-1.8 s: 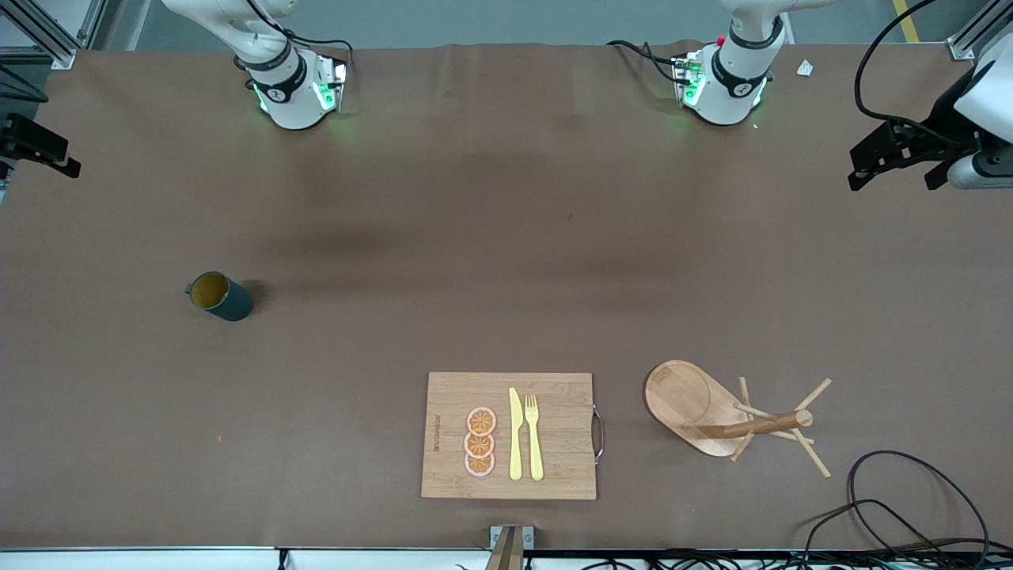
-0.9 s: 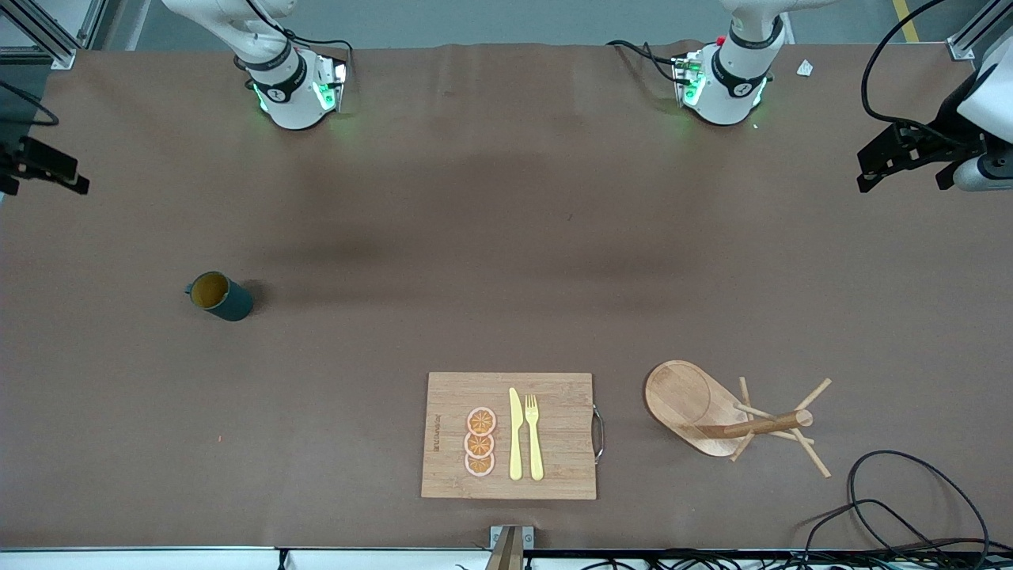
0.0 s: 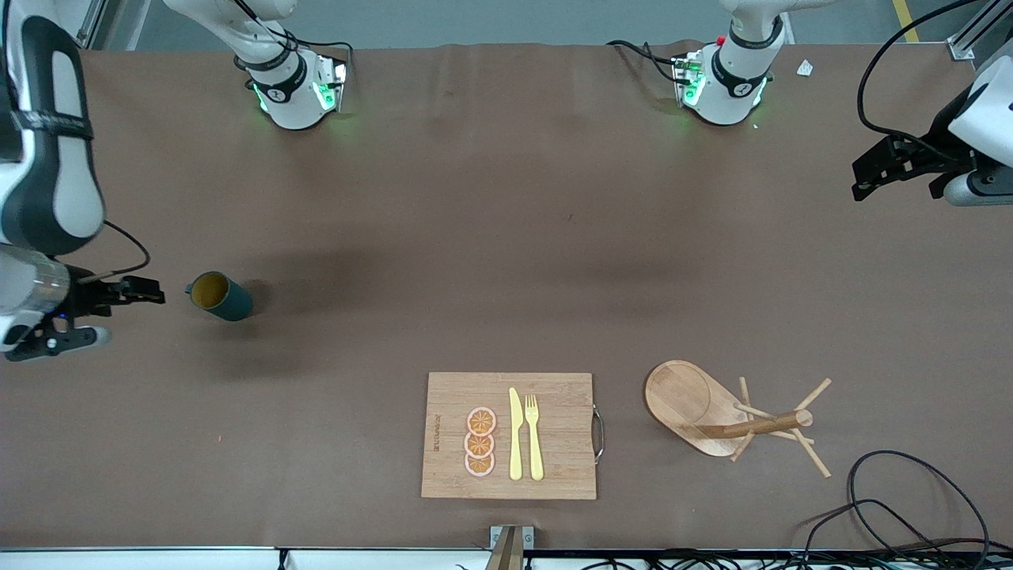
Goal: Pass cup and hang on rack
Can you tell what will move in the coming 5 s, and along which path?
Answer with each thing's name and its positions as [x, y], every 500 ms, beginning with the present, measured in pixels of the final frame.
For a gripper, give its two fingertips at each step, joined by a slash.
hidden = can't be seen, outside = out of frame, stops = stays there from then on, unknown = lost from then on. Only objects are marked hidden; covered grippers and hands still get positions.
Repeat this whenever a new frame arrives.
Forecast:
dark teal mug: [222, 296] [222, 296] [222, 296] [228, 295] [255, 292] [357, 284] [448, 286] [493, 286] [519, 285] stops
robot's left gripper: [857, 196]/[928, 194] [853, 195]/[924, 194] [854, 196]/[925, 194] [855, 198]/[926, 196] [853, 197]/[924, 195] [852, 195]/[924, 194] [860, 194]/[932, 193] [865, 196]/[938, 194] [869, 195]/[942, 193] [880, 197]/[953, 193] [820, 214]/[887, 205]
robot's right gripper: [108, 309]/[158, 297] [156, 311]/[196, 295] [183, 300]/[211, 288] [203, 298]/[205, 297] [228, 296]/[229, 296] [336, 284]/[338, 284] [434, 280]/[435, 280] [480, 286]/[481, 286] [503, 278]/[505, 278] [494, 276]/[520, 283] [421, 273]/[465, 290]

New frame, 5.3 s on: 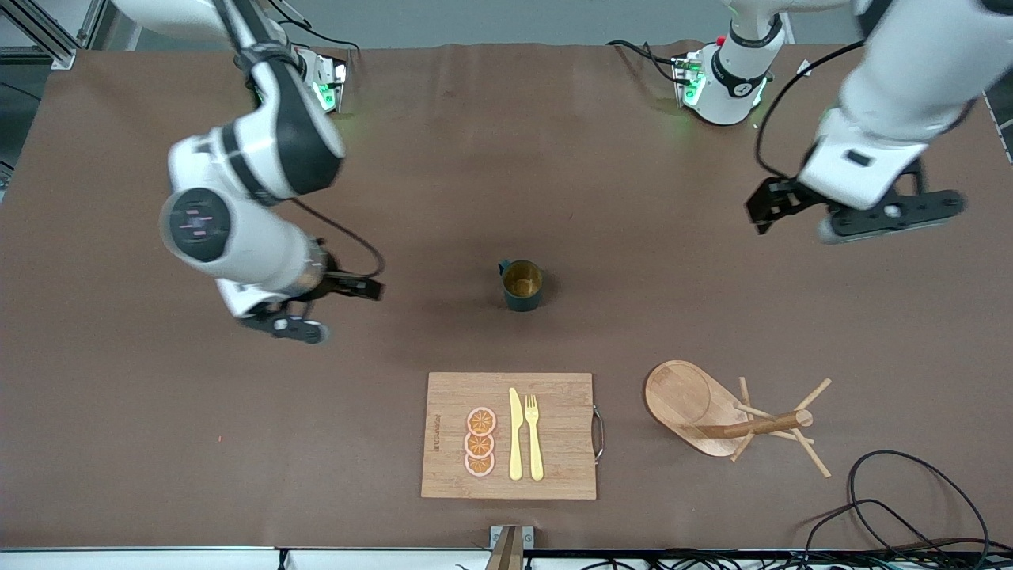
robot's left gripper: [764, 228]/[830, 216] [649, 249]/[708, 232] [563, 259]/[614, 239] [505, 263]/[547, 242] [484, 246]/[513, 226] [487, 259]/[513, 238] [486, 258]/[511, 239] [494, 269]/[518, 250] [497, 274]/[519, 256] [500, 276]/[517, 262] [504, 277]/[511, 272]
robot's right gripper: [328, 282]/[376, 294] [188, 270]/[244, 272] [101, 255]/[161, 255] [61, 249]/[120, 253] [46, 249]/[104, 253] [58, 238]/[116, 242] [65, 233]/[124, 234] [57, 223]/[119, 224] [59, 209]/[121, 209] [52, 185]/[114, 186] [46, 166]/[109, 167]

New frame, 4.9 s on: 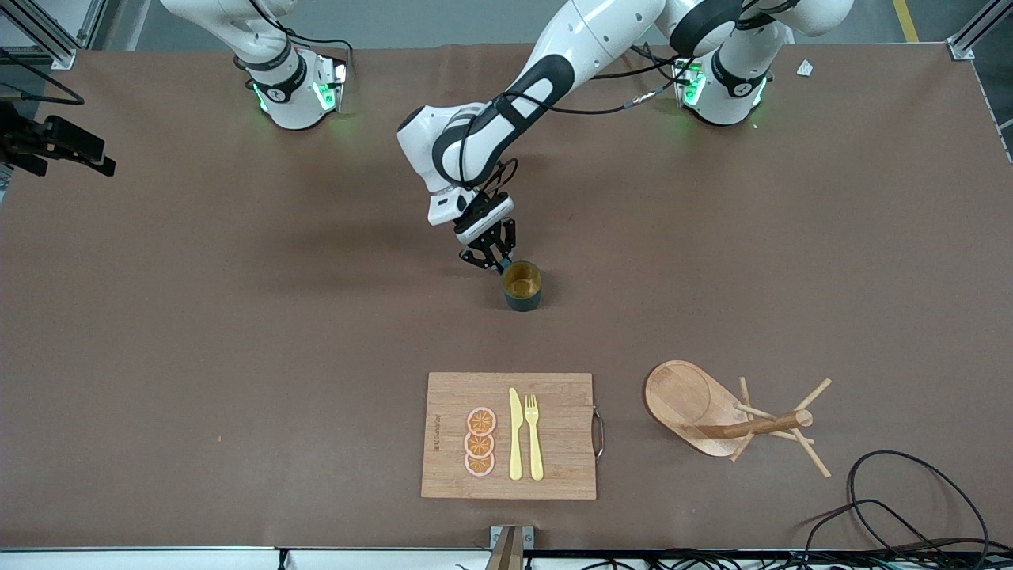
dark teal mug: [522, 285] [535, 307] [555, 324] [587, 334] [619, 351] [661, 375] [698, 390] [712, 396] [721, 397] [728, 400] [732, 401]
robot's left gripper: [504, 274]/[512, 268] [514, 297]/[521, 291] [527, 314]/[534, 306] [576, 326]/[582, 316] [606, 336]/[609, 325] [678, 368]/[677, 355] [722, 389]/[718, 375] [732, 392]/[729, 379] [739, 392]/[736, 379] [749, 393]/[746, 380] [758, 395]/[755, 383]
robot's right gripper: [48, 169]/[110, 169] [40, 161]/[104, 162] [30, 156]/[96, 154] stops

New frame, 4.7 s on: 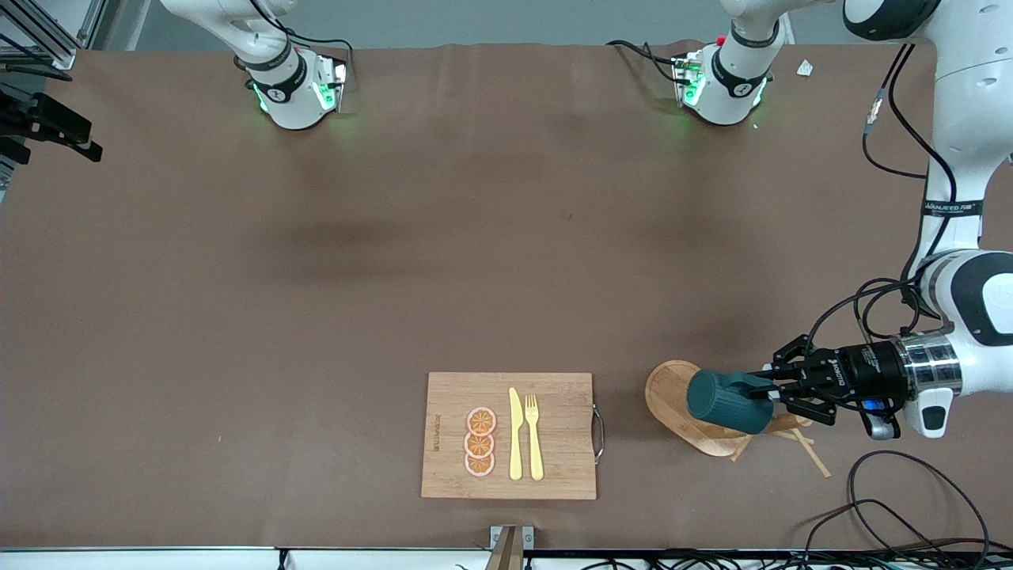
robot's left gripper: [751, 393]/[748, 382] [756, 395]/[753, 383] [756, 395]/[753, 383] [760, 396]/[757, 385] [763, 404]/[755, 376] [776, 410]/[762, 359] [742, 346]/[754, 303] [784, 300]/[823, 275] [826, 287]/[887, 275] [872, 215]/[944, 209] [858, 175]/[927, 170]

